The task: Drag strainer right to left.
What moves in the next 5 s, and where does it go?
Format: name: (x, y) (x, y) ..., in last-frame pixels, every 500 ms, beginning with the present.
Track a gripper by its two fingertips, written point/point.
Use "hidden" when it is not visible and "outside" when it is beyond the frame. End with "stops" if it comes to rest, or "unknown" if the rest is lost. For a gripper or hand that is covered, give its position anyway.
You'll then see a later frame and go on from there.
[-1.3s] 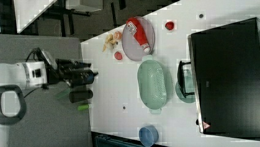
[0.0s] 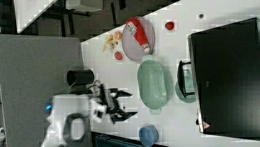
green oval strainer: (153, 84) (152, 85) (151, 85) (150, 85) (145, 85) (139, 86) (132, 86) (125, 87) (118, 87) (112, 88) (109, 87)
black robot gripper: (132, 95)/(138, 112) (139, 90)/(143, 107) (145, 85)/(148, 102) (150, 81)/(152, 97) (143, 81)/(146, 97) (137, 81)/(139, 96) (131, 81)/(133, 96) (124, 81)/(126, 95) (118, 81)/(119, 95) (112, 82)/(113, 96) (107, 80)/(109, 94)

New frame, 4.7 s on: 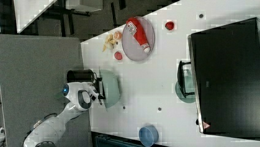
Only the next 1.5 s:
black robot gripper: (109, 82)/(110, 97) (103, 80)/(106, 94) (96, 81)/(100, 95) (92, 82)/(97, 96)

